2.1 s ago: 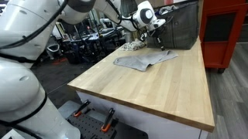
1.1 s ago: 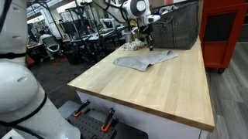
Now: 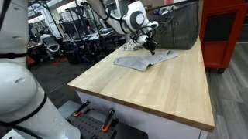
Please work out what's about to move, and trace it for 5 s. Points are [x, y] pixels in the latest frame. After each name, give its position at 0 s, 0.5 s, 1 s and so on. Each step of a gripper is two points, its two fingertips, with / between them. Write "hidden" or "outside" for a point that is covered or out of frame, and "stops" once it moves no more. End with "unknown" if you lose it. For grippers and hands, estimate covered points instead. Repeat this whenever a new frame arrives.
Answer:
gripper: [154, 54]/[154, 54] [148, 56]/[148, 56] [144, 56]/[144, 56] [141, 52]/[138, 52] [141, 52]/[137, 53] [142, 46]/[131, 47] [138, 45]/[127, 46] [137, 50]/[131, 51] [140, 56]/[140, 56] [144, 60]/[144, 60] [146, 61]/[146, 61]

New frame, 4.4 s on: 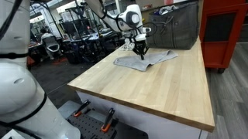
grey towel: [144, 60] [144, 60] [144, 60] [144, 60] [144, 60] [144, 60] [146, 64] [149, 68] [150, 70] [151, 71] [152, 72]
gripper: [143, 59]/[143, 59] [146, 61]/[146, 61] [146, 61]/[146, 61] [145, 62]/[145, 62] [145, 62]/[145, 62] [145, 63]/[145, 63] [148, 67]/[148, 67] [151, 73]/[151, 73] [153, 75]/[153, 75] [155, 76]/[155, 76] [158, 75]/[157, 75]

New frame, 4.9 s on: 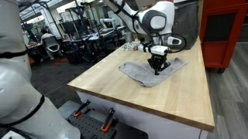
gripper: [157, 76]/[157, 76] [158, 73]/[158, 73] [159, 74]/[157, 73] [159, 60]/[149, 56] [141, 50]/[128, 46] [129, 46]/[118, 42] [128, 46]/[117, 43] [124, 51]/[117, 48] [125, 57]/[123, 55] [123, 60]/[123, 60] [123, 63]/[123, 63]

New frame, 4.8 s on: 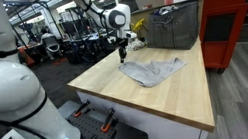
grey towel: [152, 72] [152, 72] [151, 72] [145, 71] [138, 70] [132, 71] [130, 72] stops
gripper: [122, 63]/[122, 63] [127, 63]/[127, 63] [129, 66]/[129, 66] [122, 66]/[122, 66] [111, 69]/[111, 69] [106, 72]/[106, 72] [102, 74]/[102, 74] [102, 73]/[102, 73] [110, 61]/[110, 61] [119, 61]/[119, 61] [129, 69]/[128, 69]

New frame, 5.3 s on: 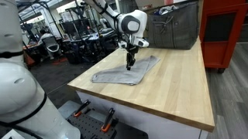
gripper: [129, 70]/[128, 68] [130, 69]/[129, 65] [139, 68]/[136, 60] [144, 74]/[141, 64] [144, 73]/[141, 63] [147, 74]/[143, 64] [153, 79]/[147, 69] [152, 73]/[143, 63] [144, 75]/[135, 67] [139, 77]/[130, 70] [140, 81]/[132, 73]

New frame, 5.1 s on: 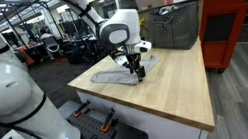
gripper: [141, 81]/[133, 74] [141, 82]/[137, 78] [143, 81]/[143, 80] [149, 82]/[145, 78] [149, 81]/[149, 81] [151, 82]/[148, 79] [151, 82]/[144, 75] [148, 81]/[140, 74] [146, 82]/[140, 76] [144, 80]/[142, 79] [143, 79]/[143, 79]

